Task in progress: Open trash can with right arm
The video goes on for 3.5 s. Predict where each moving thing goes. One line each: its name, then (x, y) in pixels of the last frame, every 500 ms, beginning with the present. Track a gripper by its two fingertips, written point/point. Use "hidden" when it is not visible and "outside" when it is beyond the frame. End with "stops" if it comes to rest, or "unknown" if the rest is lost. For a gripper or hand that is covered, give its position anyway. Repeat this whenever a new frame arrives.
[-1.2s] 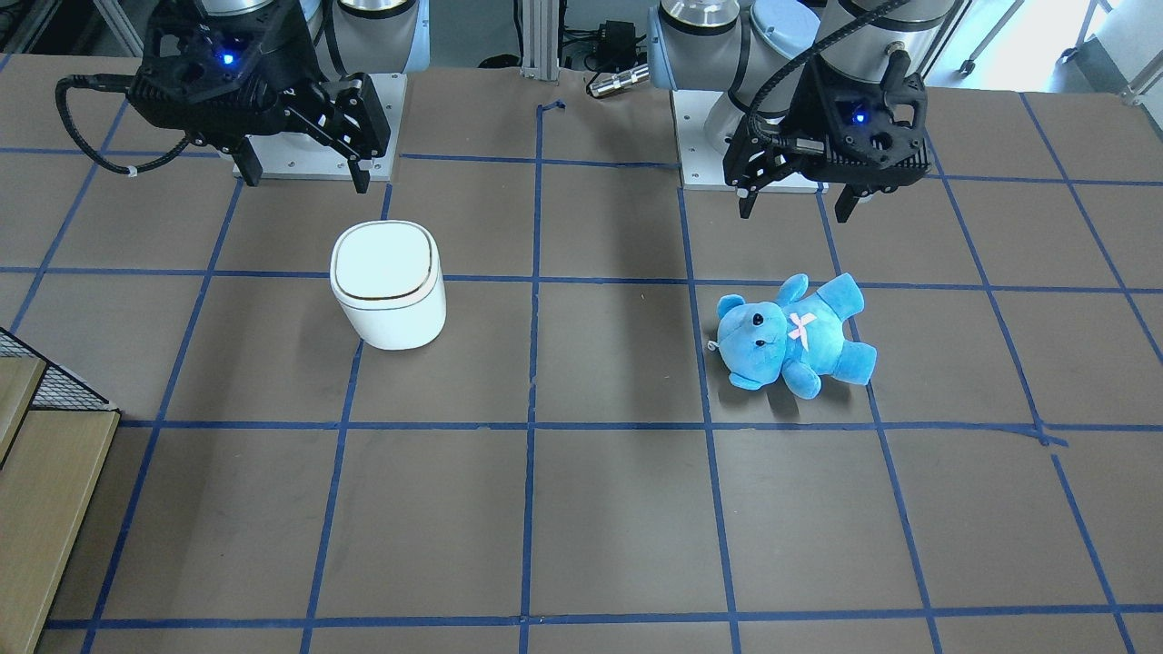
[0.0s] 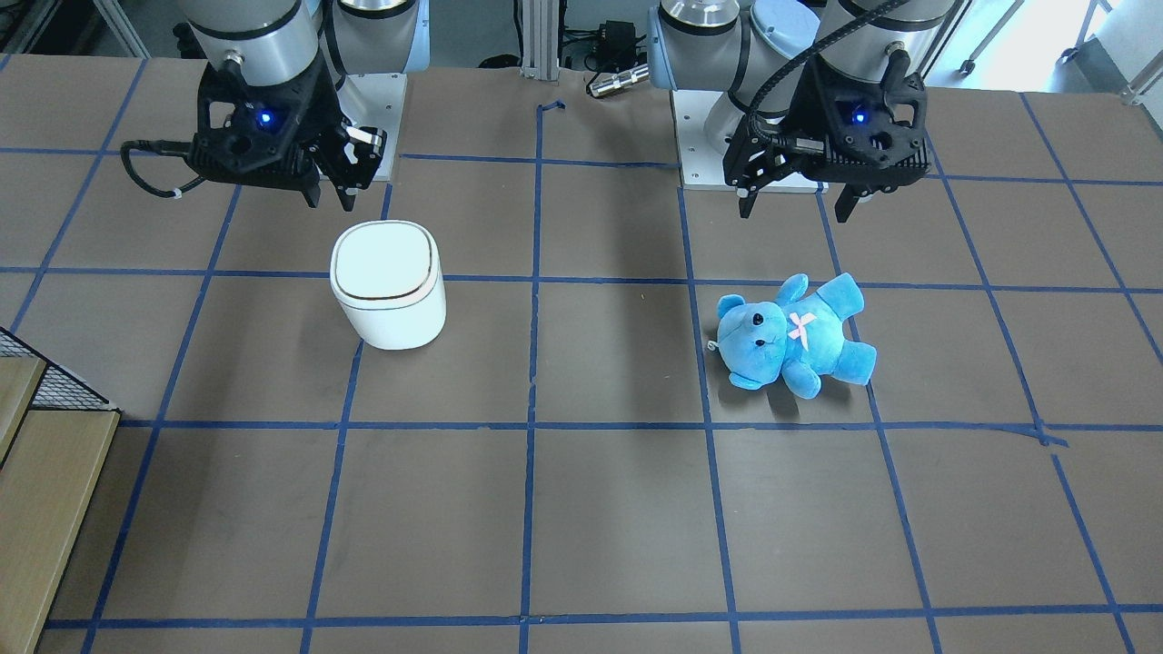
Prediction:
white trash can lid: (383, 258) (383, 258) (383, 258) (383, 259) (383, 260) (387, 254) (393, 245) (399, 235)
robot's right gripper: (351, 203)/(313, 199) (361, 242)/(361, 242) (372, 260)/(372, 260) (372, 261)/(372, 261) (375, 259)/(375, 259) (376, 260)/(376, 260) (372, 249)/(367, 248) (372, 190)/(301, 181)

